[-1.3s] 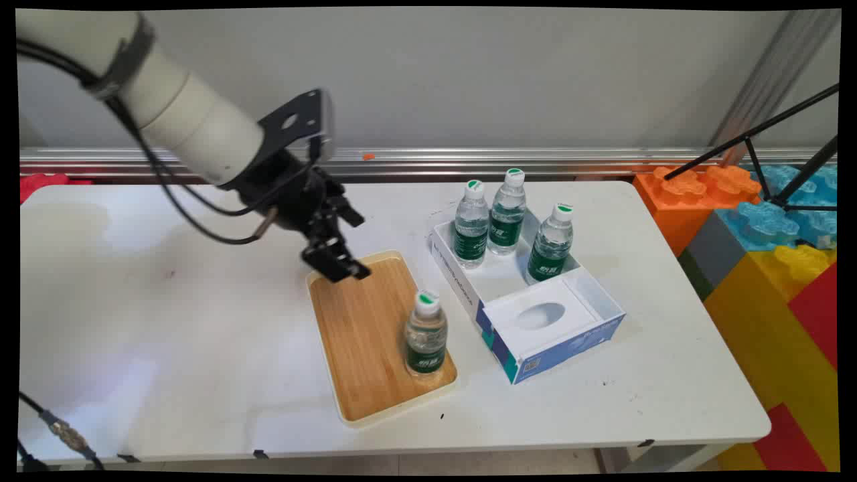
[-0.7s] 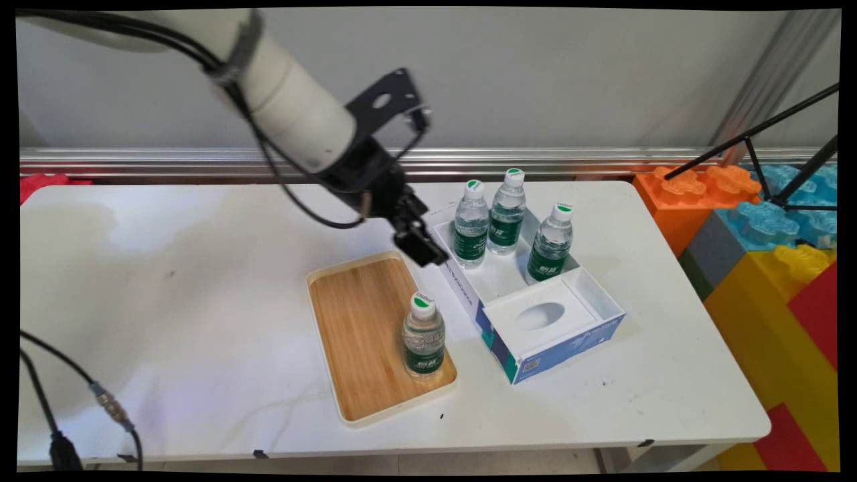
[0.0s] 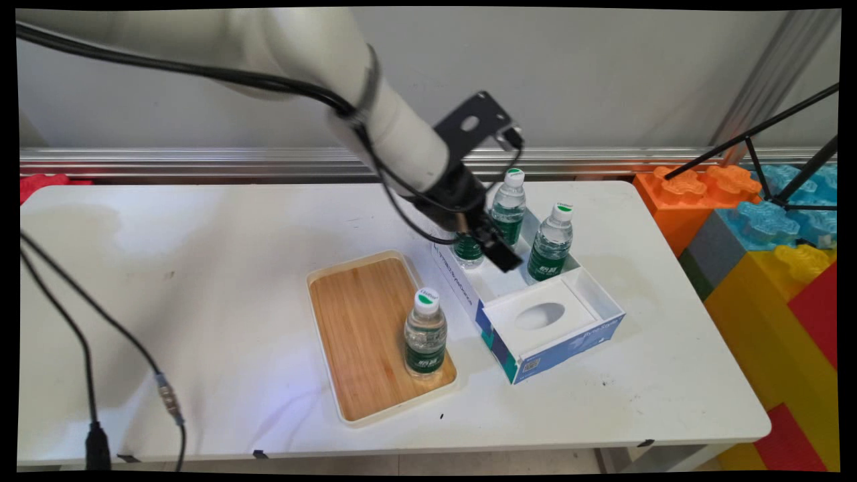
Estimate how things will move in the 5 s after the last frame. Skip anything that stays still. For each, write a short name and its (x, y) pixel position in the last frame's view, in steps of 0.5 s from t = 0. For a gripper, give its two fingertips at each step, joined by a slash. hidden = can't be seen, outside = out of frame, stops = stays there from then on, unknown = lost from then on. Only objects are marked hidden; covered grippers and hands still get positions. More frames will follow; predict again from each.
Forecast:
clear water bottle with green label: (550, 245) (550, 245) (550, 245) (552, 244) (556, 239) (558, 218) (516, 212) (452, 217) (404, 227) (399, 250) (398, 262)
black robot gripper: (514, 265)/(491, 218) (553, 265)/(531, 221) (571, 263)/(549, 220) (581, 258)/(561, 222) (585, 251)/(568, 219) (590, 228)/(572, 195) (545, 220)/(529, 188) (475, 224)/(463, 192) (422, 232)/(414, 201) (416, 254)/(409, 222) (415, 270)/(407, 236)

